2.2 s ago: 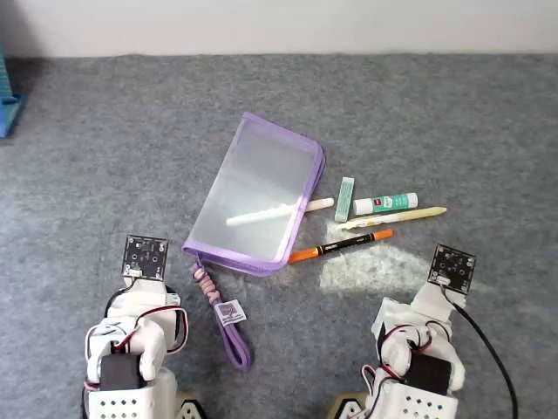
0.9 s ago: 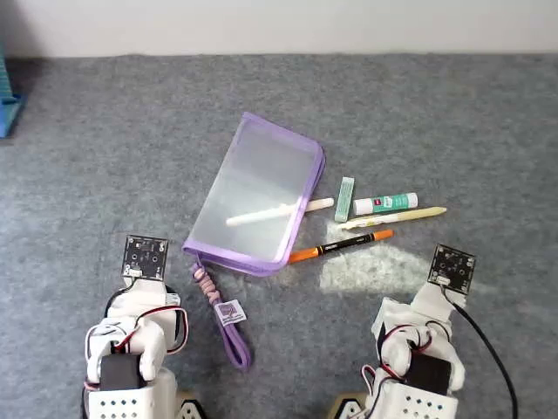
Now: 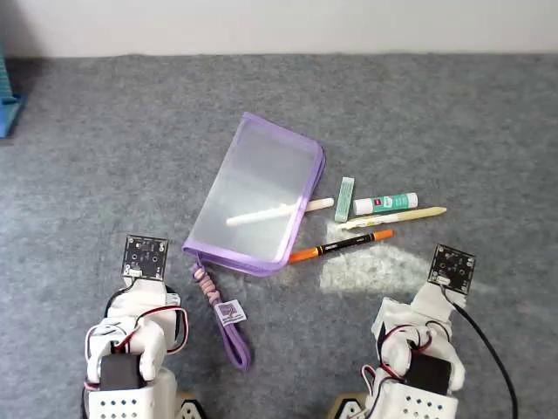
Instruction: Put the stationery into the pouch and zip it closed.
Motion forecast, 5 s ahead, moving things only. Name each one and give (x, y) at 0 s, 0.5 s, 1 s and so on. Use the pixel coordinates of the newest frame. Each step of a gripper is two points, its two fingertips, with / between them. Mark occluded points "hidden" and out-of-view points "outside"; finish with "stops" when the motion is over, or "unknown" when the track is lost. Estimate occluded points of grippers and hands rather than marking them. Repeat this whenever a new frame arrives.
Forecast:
translucent purple zipper pouch: (257, 196) (257, 196) (257, 196) (257, 191) (253, 186) (232, 176) (228, 175) (228, 175) (228, 175) (228, 175) (232, 178)
cream white pen: (280, 212) (280, 212) (280, 212) (280, 211) (279, 208) (275, 195) stops
right gripper: (406, 307)/(415, 309) (372, 279)/(384, 277) (318, 278)/(336, 271) (281, 270)/(302, 261) (254, 258)/(278, 247) (269, 228)/(292, 219) (251, 238)/(276, 228) (225, 258)/(252, 247) (217, 274)/(240, 265) (228, 276)/(239, 273) (248, 267)/(258, 264)

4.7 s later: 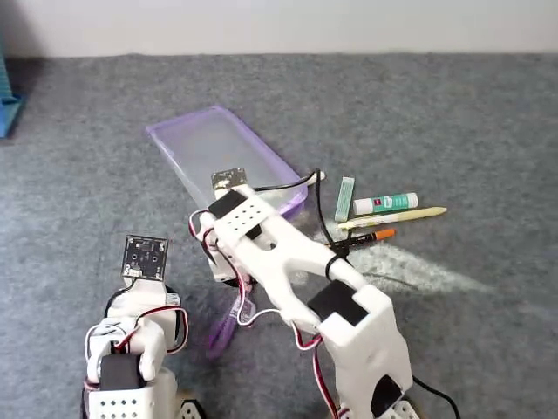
translucent purple zipper pouch: (228, 175) (235, 181) (240, 182) (243, 182) (245, 184) (245, 185) (244, 190) (245, 190) (241, 187) (257, 197) (273, 207)
left gripper: (157, 292)/(166, 292) (157, 292)/(166, 292) (157, 292)/(166, 292) (157, 292)/(166, 292) (148, 260)/(158, 259) (186, 234)/(240, 238) (203, 219)/(241, 223) (221, 225)/(255, 235) (208, 223)/(243, 224) (215, 234)/(259, 246) (221, 245)/(275, 269)
right gripper: (235, 279)/(246, 276) (257, 259)/(267, 256) (272, 247)/(282, 244) (275, 237)/(284, 234) (276, 236)/(285, 232) (277, 237)/(287, 233) (277, 240)/(287, 237) (278, 240)/(288, 237) (277, 240)/(287, 237) (284, 256)/(294, 252) (292, 272)/(301, 268)

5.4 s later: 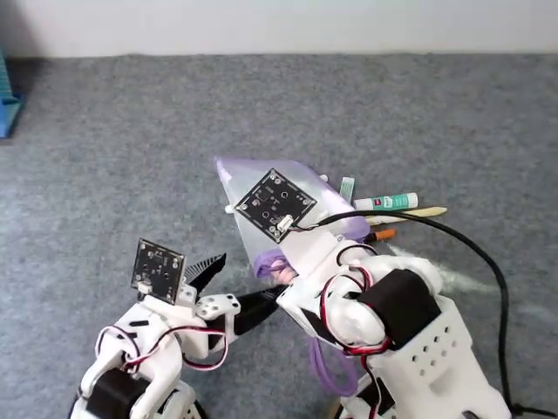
translucent purple zipper pouch: (286, 215) (292, 213) (298, 212) (277, 211) (251, 209) (238, 202) (236, 201) (234, 200) (233, 199) (231, 200) (239, 197)
left gripper: (226, 254)/(288, 286) (227, 250)/(264, 268) (227, 245)/(239, 251) (205, 244)/(212, 246) (179, 242)/(186, 245) (165, 241)/(172, 243) (165, 241)/(172, 243) (165, 241)/(172, 243) (167, 242)/(174, 243) (168, 241)/(175, 243) (168, 241)/(196, 247)
right gripper: (297, 285)/(307, 280) (296, 288)/(305, 283) (294, 292)/(304, 287) (308, 284)/(328, 274) (311, 279)/(341, 265) (264, 295)/(289, 280) (265, 295)/(281, 284) (298, 286)/(306, 281) (369, 273)/(377, 271) (411, 276)/(419, 277) (410, 276)/(419, 276)

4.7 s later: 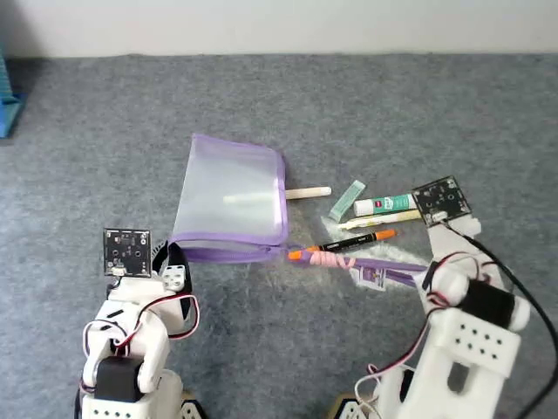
translucent purple zipper pouch: (231, 200) (245, 196) (243, 193) (225, 210) (208, 227) (212, 230) (211, 233) (184, 245) (182, 241) (180, 237) (182, 233)
left gripper: (167, 241)/(174, 243) (169, 242)/(211, 250) (187, 240)/(194, 242) (161, 246)/(169, 247) (136, 251)/(143, 251) (136, 255)/(149, 256) (156, 264)/(165, 264) (140, 270)/(149, 271) (135, 265)/(143, 267) (130, 260)/(137, 264) (134, 256)/(141, 261)
right gripper: (423, 278)/(432, 279) (402, 275)/(411, 273) (379, 286)/(388, 283) (397, 238)/(408, 233) (415, 190)/(427, 183) (396, 149)/(409, 141) (375, 156)/(386, 148) (364, 156)/(377, 151) (364, 187)/(390, 185) (364, 218)/(403, 218) (370, 198)/(405, 200)

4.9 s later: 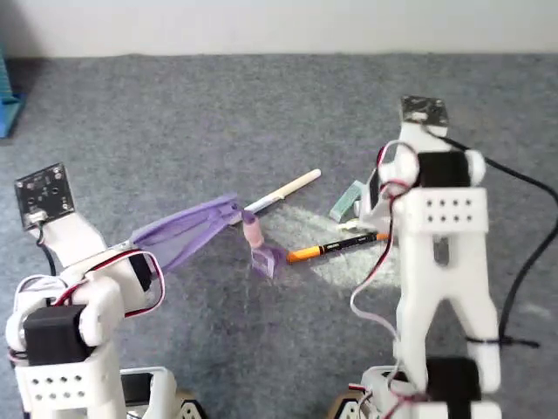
translucent purple zipper pouch: (182, 233) (182, 231) (182, 231) (182, 231) (182, 231) (182, 231) (182, 231) (182, 231) (182, 231) (182, 216) (182, 200)
yellow pen: (392, 218) (392, 218) (392, 217) (392, 216) (394, 219) (396, 222) (395, 220) (389, 209) (383, 198) (314, 191) (204, 152)
orange and black marker: (340, 245) (340, 245) (340, 245) (340, 245) (341, 248) (342, 250) (344, 258) (347, 276) (351, 293) (352, 300) (352, 300)
left gripper: (134, 257)/(141, 261) (135, 255)/(142, 259) (135, 255)/(142, 259) (135, 255)/(142, 259) (135, 255)/(142, 259) (135, 255)/(142, 259) (135, 255)/(142, 259) (135, 255)/(142, 259) (135, 255)/(142, 259) (134, 232)/(141, 237) (131, 210)/(137, 215)
right gripper: (370, 199)/(405, 201) (371, 194)/(401, 197) (407, 203)/(430, 213) (407, 203)/(427, 219) (412, 203)/(428, 218) (416, 203)/(429, 217) (415, 196)/(426, 208) (407, 178)/(418, 186) (399, 161)/(410, 165) (321, 159)/(334, 155) (198, 119)/(214, 111)

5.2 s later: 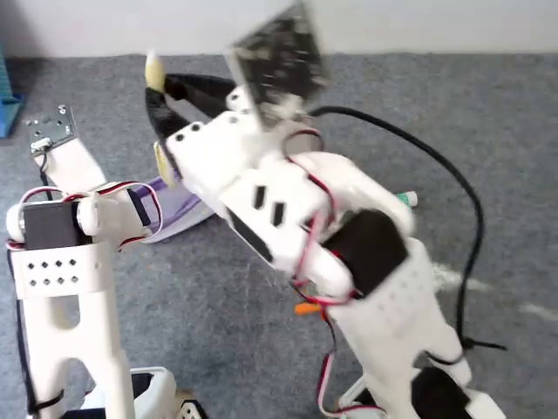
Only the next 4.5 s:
orange and black marker: (352, 300) (352, 300) (352, 300) (352, 300) (352, 300) (352, 300) (353, 301) (360, 312) (354, 281) (309, 218)
right gripper: (150, 90)/(166, 82) (165, 124)/(201, 112) (212, 164)/(261, 151) (354, 227)/(395, 226) (371, 280)/(410, 285) (376, 281)/(410, 296) (383, 285)/(408, 301) (388, 284)/(401, 294) (373, 243)/(383, 248) (321, 173)/(338, 172)

